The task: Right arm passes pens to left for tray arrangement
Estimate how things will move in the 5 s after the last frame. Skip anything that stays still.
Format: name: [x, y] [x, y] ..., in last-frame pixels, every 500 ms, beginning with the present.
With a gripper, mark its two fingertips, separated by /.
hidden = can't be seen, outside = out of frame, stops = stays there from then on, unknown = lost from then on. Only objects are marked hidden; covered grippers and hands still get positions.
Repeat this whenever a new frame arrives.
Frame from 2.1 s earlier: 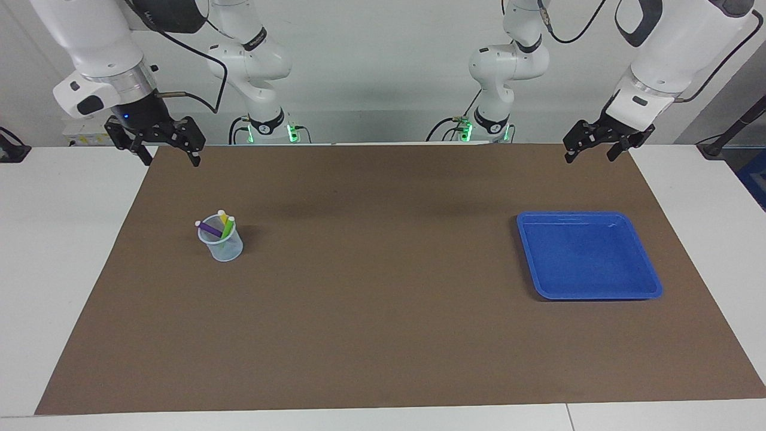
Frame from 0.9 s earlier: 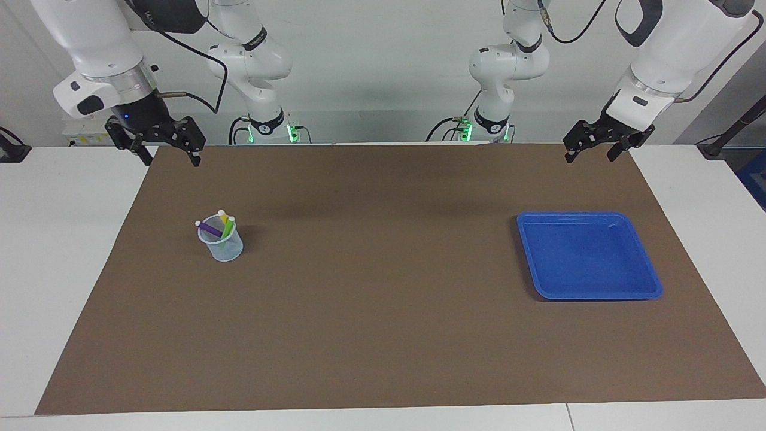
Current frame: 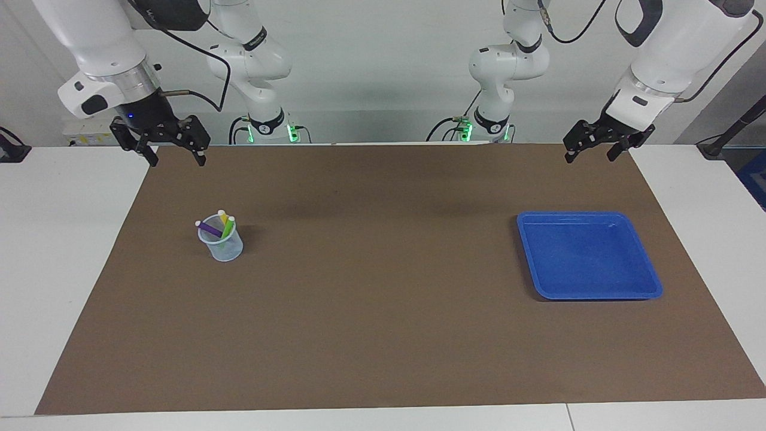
robot's right gripper: [156, 163]/[201, 162] [154, 162]/[199, 162] [152, 162]/[197, 162] [153, 163]/[197, 163] [160, 179]/[203, 178] [160, 195]/[201, 193] [166, 208]/[205, 205] [172, 214]/[210, 211] [177, 220]/[213, 217] [179, 221]/[215, 219] [183, 225]/[215, 223]

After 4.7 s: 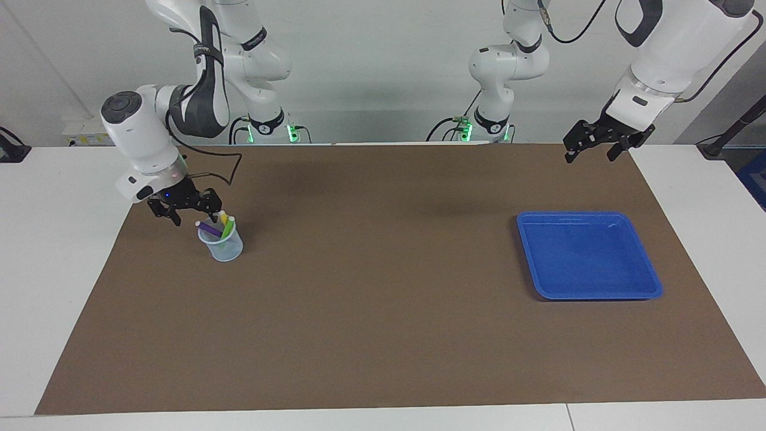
purple pen: [215, 233] [215, 233] [215, 233] [216, 233] [217, 233] [218, 232] [216, 228] [211, 220] [208, 205] [217, 190] [259, 177]
robot's left gripper: [570, 159]/[609, 157] [570, 159]/[609, 157] [569, 159]/[608, 156] [554, 159]/[589, 152] [518, 159]/[545, 145] [480, 164]/[492, 139] [462, 163]/[467, 134] [431, 170]/[426, 142] [420, 172]/[410, 145] [424, 175]/[412, 148] [427, 176]/[414, 149]
robot's right gripper: [181, 224]/[214, 221] [186, 226]/[215, 223] [194, 227]/[209, 225] [196, 226]/[205, 225] [200, 223]/[208, 222] [203, 218]/[210, 218] [201, 215]/[209, 214] [192, 206]/[200, 205] [181, 188]/[190, 187] [200, 173]/[209, 171] [235, 165]/[242, 162]

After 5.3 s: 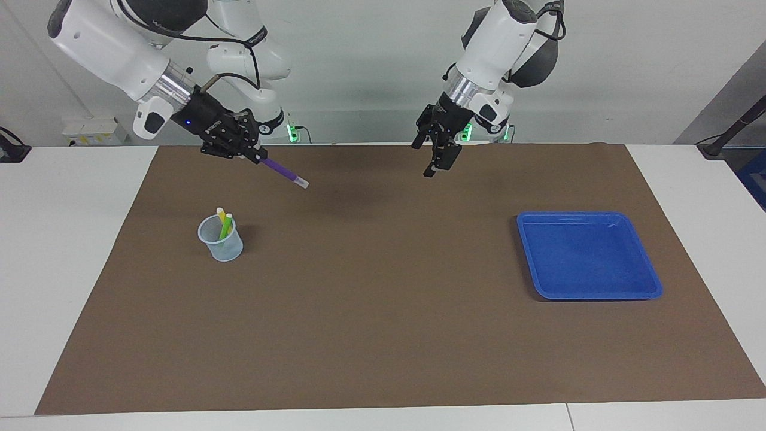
purple pen: [283, 171] [316, 159] [333, 156] [358, 154] [362, 154] [363, 153] [363, 150] [363, 150] [362, 148] [375, 153] [420, 168]
robot's left gripper: [427, 175]/[415, 148] [426, 174]/[414, 148] [418, 169]/[401, 143] [385, 163]/[369, 138] [366, 160]/[354, 136] [364, 161]/[355, 144] [362, 158]/[360, 153] [363, 158]/[361, 154] [362, 157]/[360, 152] [363, 156]/[362, 152] [415, 182]/[416, 178]
robot's right gripper: [258, 161]/[264, 157] [291, 152]/[296, 147] [316, 151]/[321, 146] [336, 149]/[341, 144] [339, 148]/[344, 143] [339, 148]/[344, 143] [341, 146]/[345, 142] [341, 146]/[346, 142] [339, 147]/[346, 141] [329, 153]/[348, 135] [290, 173]/[320, 153]

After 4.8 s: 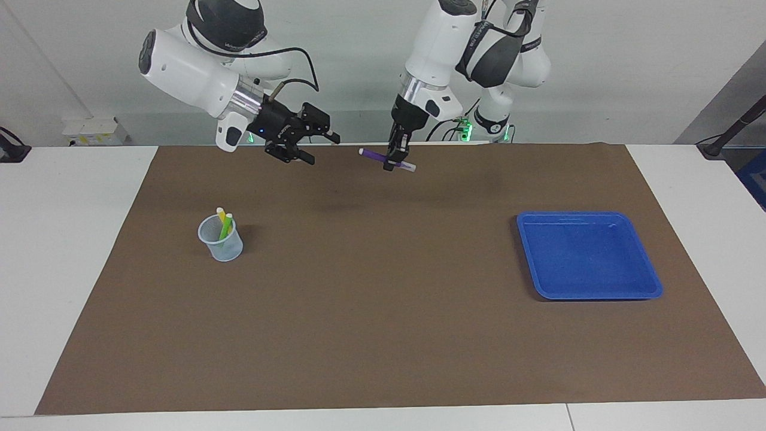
purple pen: [388, 159] [466, 181] [537, 186] [582, 205] [612, 223] [616, 241] [612, 251] [607, 253] stops
robot's left gripper: [390, 171]/[390, 166] [459, 191]/[461, 187] [528, 192]/[532, 189] [587, 212]/[592, 211] [611, 225]/[617, 225] [607, 248]/[613, 248] [605, 252]/[611, 252] [600, 252]/[614, 252] [604, 248]/[618, 249] [582, 234]/[603, 233] [539, 216]/[560, 208]
robot's right gripper: [312, 163]/[336, 144] [256, 184]/[291, 169] [210, 197]/[249, 184] [201, 205]/[239, 194] [203, 212]/[240, 202] [201, 217]/[238, 208] [207, 220]/[240, 212] [213, 221]/[232, 216] [221, 219]/[225, 218] [213, 220]/[230, 216] [206, 219]/[232, 213]

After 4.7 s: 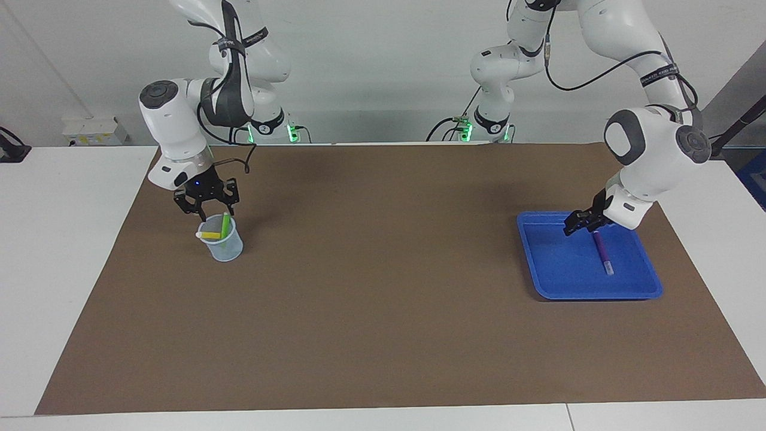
green pen: [224, 233] [224, 233] [224, 232] [225, 231] [223, 221] [217, 205] [219, 189] [256, 181] [287, 174] [313, 164] [342, 145]
robot's left gripper: [559, 230]/[581, 224] [530, 208]/[550, 199] [511, 196]/[533, 184] [469, 187]/[491, 170] [437, 161]/[455, 141] [413, 143]/[428, 123] [414, 147]/[429, 126] [415, 149]/[430, 129] [415, 158]/[423, 137] [398, 161]/[397, 140] [349, 152]/[351, 134]
robot's right gripper: [204, 219]/[232, 213] [210, 219]/[230, 214] [217, 218]/[224, 216] [218, 216]/[225, 215] [214, 207]/[221, 205] [206, 189]/[214, 187] [205, 172]/[213, 170] [244, 167]/[251, 163] [274, 158]/[280, 154] [303, 146]/[308, 141] [322, 134]/[327, 128]

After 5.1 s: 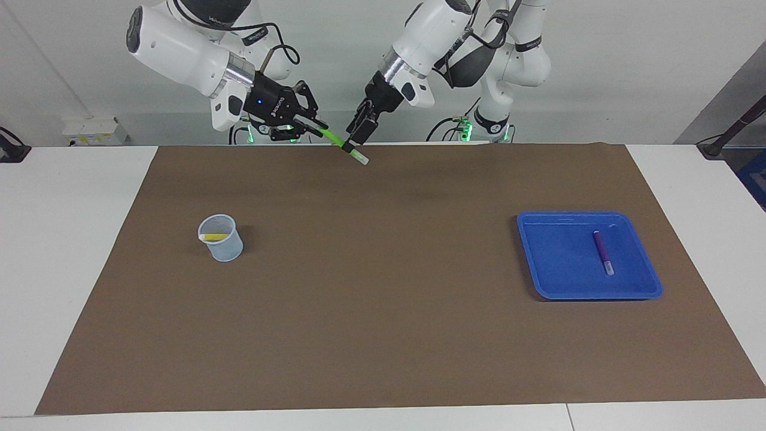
green pen: [342, 145] [346, 143] [347, 140] [348, 140] [349, 139] [356, 143] [402, 160] [488, 179] [555, 202] [585, 226] [588, 243]
robot's left gripper: [346, 150]/[349, 132] [342, 144]/[344, 129] [339, 144]/[340, 136] [342, 144]/[342, 140] [342, 144]/[343, 140] [348, 149]/[350, 145] [404, 168]/[407, 164] [496, 186]/[500, 182] [559, 204]/[564, 203] [586, 232]/[592, 232] [568, 254]/[574, 254]
robot's right gripper: [323, 134]/[327, 127] [325, 132]/[329, 125] [327, 131]/[331, 124] [328, 129]/[332, 122] [329, 129]/[333, 122] [319, 139]/[336, 113] [287, 155]/[313, 127] [244, 173]/[277, 152] [205, 190]/[240, 176] [185, 207]/[219, 196] [183, 226]/[216, 218]

